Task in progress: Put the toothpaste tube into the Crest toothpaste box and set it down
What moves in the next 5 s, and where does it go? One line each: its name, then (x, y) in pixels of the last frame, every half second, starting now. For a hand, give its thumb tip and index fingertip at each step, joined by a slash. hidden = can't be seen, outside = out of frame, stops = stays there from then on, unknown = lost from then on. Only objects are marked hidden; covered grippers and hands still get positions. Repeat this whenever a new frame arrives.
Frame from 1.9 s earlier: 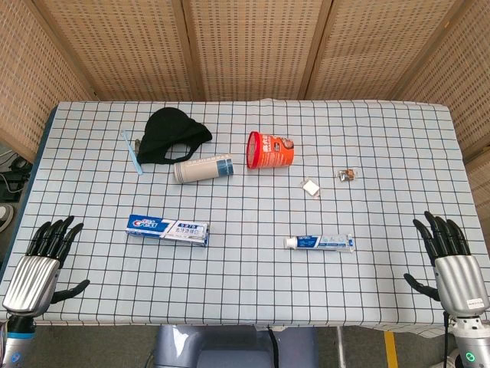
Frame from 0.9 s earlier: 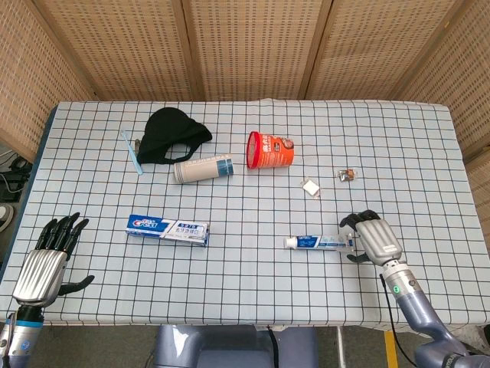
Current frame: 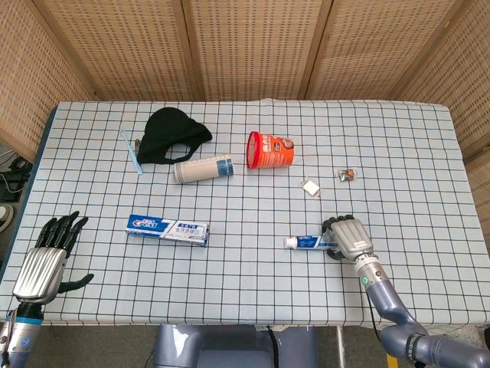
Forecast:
toothpaste tube: (319, 242) (319, 242) (318, 241) (324, 241) (328, 241) (330, 238) (330, 233) (335, 209) (343, 186) (327, 191) (308, 198)
Crest toothpaste box: (168, 231) (168, 231) (168, 231) (168, 231) (168, 231) (167, 233) (181, 225) (213, 215) (230, 209) (237, 205) (240, 209)
left robot hand: (93, 275)/(88, 218) (94, 274)/(89, 218) (104, 266)/(102, 209) (135, 252)/(146, 206) (154, 242)/(174, 206) (157, 243)/(170, 215) (173, 239)/(178, 214) (206, 231)/(209, 202) (224, 225)/(225, 195) (231, 222)/(231, 192) (236, 226)/(237, 196)
right robot hand: (328, 251)/(323, 232) (324, 249)/(322, 235) (325, 248)/(324, 235) (331, 249)/(331, 236) (334, 250)/(335, 237) (335, 248)/(336, 235) (336, 243)/(335, 229) (343, 219)/(342, 204) (351, 197)/(349, 180) (335, 201)/(332, 184) (318, 209)/(313, 191)

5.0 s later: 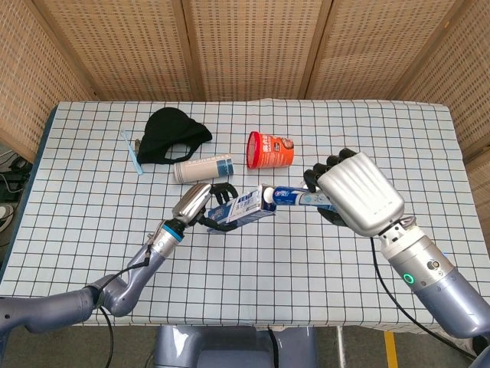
toothpaste tube: (308, 198) (295, 208) (282, 214) (272, 218) hidden hidden hidden hidden hidden hidden hidden
Crest toothpaste box: (240, 209) (244, 212) (249, 217) (256, 221) (255, 216) (248, 211) (218, 213) (197, 219) (198, 226) (205, 230) (206, 232)
left robot hand: (236, 226)/(237, 196) (239, 228)/(240, 199) (244, 233)/(245, 205) (249, 235)/(250, 209) (247, 230)/(249, 203) (239, 226)/(241, 198) (210, 228)/(212, 201) (192, 232)/(193, 208) (195, 237)/(195, 215) (201, 239)/(203, 209) (181, 238)/(180, 189)
right robot hand: (318, 209)/(313, 191) (314, 218)/(307, 201) (306, 222)/(289, 197) (313, 209)/(284, 159) (371, 171)/(355, 100) (416, 166)/(418, 96) (403, 200)/(401, 140) (387, 228)/(377, 175) (383, 241)/(370, 191) (384, 242)/(371, 192) (390, 247)/(380, 196)

